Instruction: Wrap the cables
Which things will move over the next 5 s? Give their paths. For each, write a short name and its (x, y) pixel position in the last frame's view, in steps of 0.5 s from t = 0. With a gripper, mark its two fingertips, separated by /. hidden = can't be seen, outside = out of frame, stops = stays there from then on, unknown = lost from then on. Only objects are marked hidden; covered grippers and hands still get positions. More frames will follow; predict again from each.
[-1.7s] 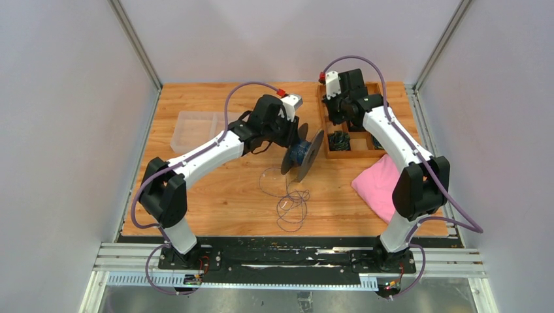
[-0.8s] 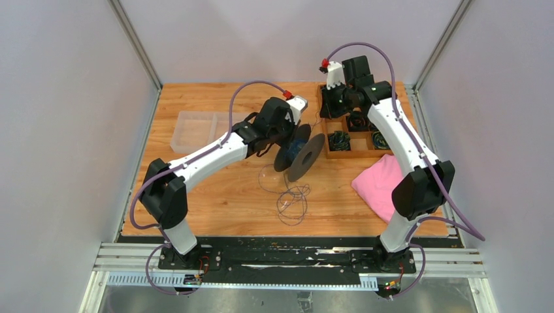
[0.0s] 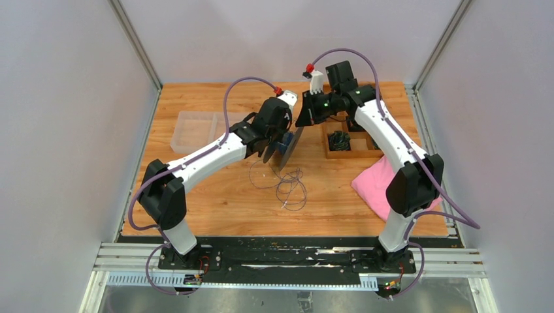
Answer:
robot's right gripper: (296, 125)/(296, 125) (289, 135)/(289, 135) (286, 147)/(286, 147) (287, 146)/(287, 145) (292, 152)/(292, 151) (295, 150)/(295, 150) (297, 151)/(299, 150) (300, 154)/(303, 151) (301, 152)/(312, 139) (292, 157)/(305, 146) (291, 149)/(303, 141)

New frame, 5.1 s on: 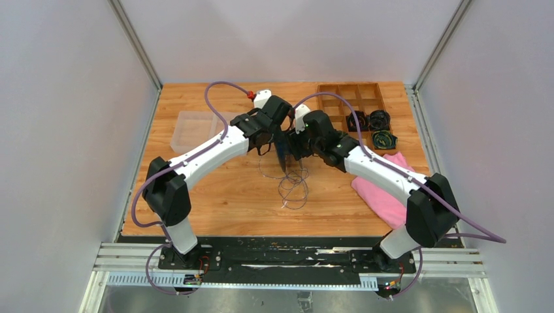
black spool with blue core: (287, 146) (287, 145) (288, 144) (290, 141) (292, 140) (294, 139) (295, 139) (298, 134) (307, 116) (312, 105) (313, 99)
thin blue-purple cable: (289, 181) (289, 181) (289, 180) (290, 180) (291, 180) (292, 180) (292, 180) (291, 179) (290, 167) (293, 155) (294, 155)
robot's left gripper: (274, 134)/(275, 134) (275, 133)/(276, 133) (276, 133)/(276, 133) (277, 130)/(278, 130) (277, 132)/(279, 131) (277, 134)/(289, 130) (270, 129)/(285, 118) (253, 111)/(270, 109) (255, 138)/(270, 146) (278, 140)/(290, 149) (290, 131)/(299, 137)
robot's right gripper: (291, 148)/(303, 141) (291, 145)/(299, 140) (294, 143)/(298, 140) (297, 138)/(300, 136) (298, 137)/(301, 135) (302, 133)/(302, 133) (302, 132)/(303, 132) (309, 133)/(309, 132) (322, 109)/(322, 109) (328, 102)/(328, 102) (330, 97)/(330, 96)

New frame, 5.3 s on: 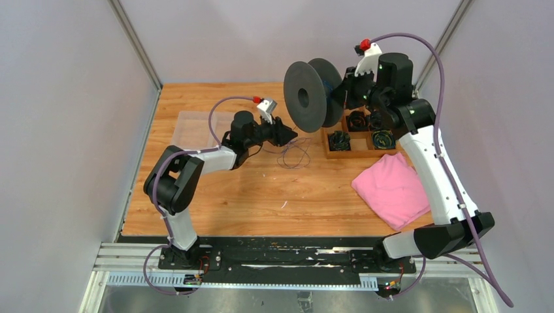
black spool with blue core: (315, 95) (317, 92) (320, 89) (328, 85) (332, 97) (332, 122) (330, 134) (326, 141) (321, 146) (319, 138) (317, 127)
thin blue-purple cable: (293, 154) (298, 153) (301, 157) (301, 167) (313, 179) (313, 176) (306, 170) (291, 162) (277, 152) stops
robot's left gripper: (292, 130)/(298, 134) (297, 131)/(299, 133) (302, 131)/(305, 134) (306, 149)/(306, 149) (319, 160)/(319, 160) (325, 150)/(325, 150) (316, 141)/(316, 141) (308, 132)/(308, 132) (293, 125)/(293, 126) (280, 127)/(281, 128) (283, 130)/(284, 131)
robot's right gripper: (332, 93)/(332, 93) (335, 89)/(335, 89) (334, 90)/(335, 90) (344, 86)/(345, 86) (346, 95)/(347, 95) (339, 111)/(339, 111) (337, 120)/(337, 120) (332, 128)/(332, 127) (327, 131)/(327, 131) (325, 123)/(325, 122) (325, 110)/(325, 110)

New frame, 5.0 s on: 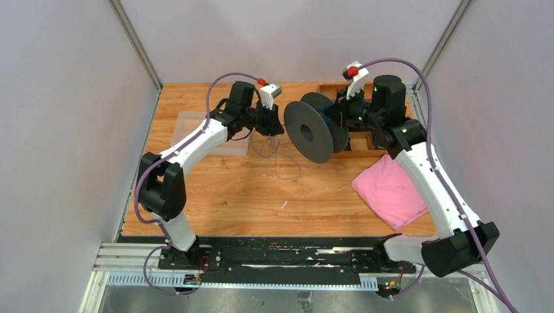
black spool with blue core: (317, 127) (319, 115) (323, 100) (324, 100) (326, 100) (328, 100) (330, 110) (331, 121) (330, 132) (327, 131) (325, 121)
thin blue-purple cable: (277, 154) (275, 143) (281, 155) (282, 160) (284, 165) (285, 170) (295, 174) (304, 176) (294, 185) (291, 194) (294, 189)
robot's left gripper: (282, 130)/(284, 131) (285, 138)/(287, 139) (281, 151)/(284, 153) (272, 136)/(282, 151) (287, 133)/(292, 141) (302, 158)/(303, 160) (320, 165)/(320, 166) (329, 151)/(330, 152) (324, 136)/(325, 137) (308, 133)/(310, 135) (295, 162)/(304, 178)
robot's right gripper: (325, 111)/(325, 110) (330, 99)/(330, 98) (335, 83)/(335, 83) (335, 85)/(336, 85) (334, 86)/(335, 86) (340, 85)/(341, 85) (344, 94)/(344, 94) (338, 104)/(338, 104) (334, 117)/(335, 117) (331, 120)/(332, 120) (332, 102)/(332, 102)

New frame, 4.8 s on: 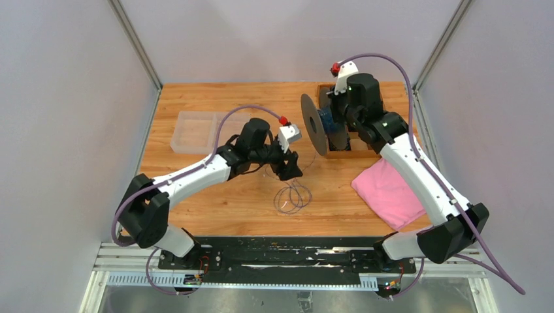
black spool with blue core: (325, 121) (324, 121) (326, 118) (328, 117) (330, 129) (327, 136) (322, 139) (318, 141) (315, 137) (314, 125) (314, 120)
thin blue-purple cable: (293, 192) (295, 185) (298, 192) (297, 195) (308, 184) (282, 168) (275, 167) (273, 166) (273, 161) (287, 161) (297, 162)
robot's left gripper: (295, 159)/(303, 173) (297, 158)/(308, 174) (308, 168)/(309, 169) (318, 177)/(318, 177) (325, 151)/(325, 151) (309, 133)/(309, 134) (301, 128)/(301, 128) (290, 120)/(291, 121) (279, 122)/(280, 123) (279, 134)/(286, 139) (283, 138)/(293, 147)
robot's right gripper: (332, 105)/(332, 105) (332, 104)/(332, 104) (334, 103)/(335, 103) (336, 100)/(336, 99) (334, 112)/(335, 112) (333, 120)/(333, 120) (327, 123)/(327, 123) (321, 126)/(321, 126) (320, 120)/(320, 120) (322, 107)/(322, 107) (322, 101)/(322, 100)

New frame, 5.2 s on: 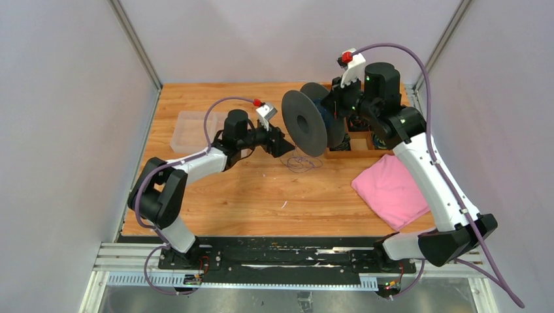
black spool with blue core: (313, 119) (313, 120) (315, 118) (321, 107) (325, 104) (324, 112) (318, 119) (324, 122) (327, 131) (325, 135) (322, 133)
thin blue-purple cable: (299, 162) (289, 159) (286, 157) (281, 160) (284, 163) (283, 166) (280, 167) (298, 169) (303, 162) (296, 149) (292, 135)
robot's left gripper: (285, 136)/(295, 146) (290, 130)/(298, 139) (297, 138)/(300, 141) (294, 148)/(295, 150) (293, 159)/(293, 159) (299, 163)/(299, 163) (298, 152)/(298, 152) (325, 160)/(325, 160) (324, 148)/(324, 149) (316, 120)/(317, 121) (300, 105)/(300, 105)
robot's right gripper: (322, 101)/(322, 101) (322, 102)/(323, 102) (322, 100)/(323, 99) (331, 88)/(331, 88) (336, 86)/(337, 86) (337, 93)/(337, 92) (329, 102)/(330, 101) (331, 106)/(331, 106) (333, 117)/(333, 117) (332, 125)/(332, 125) (333, 122)/(334, 122)

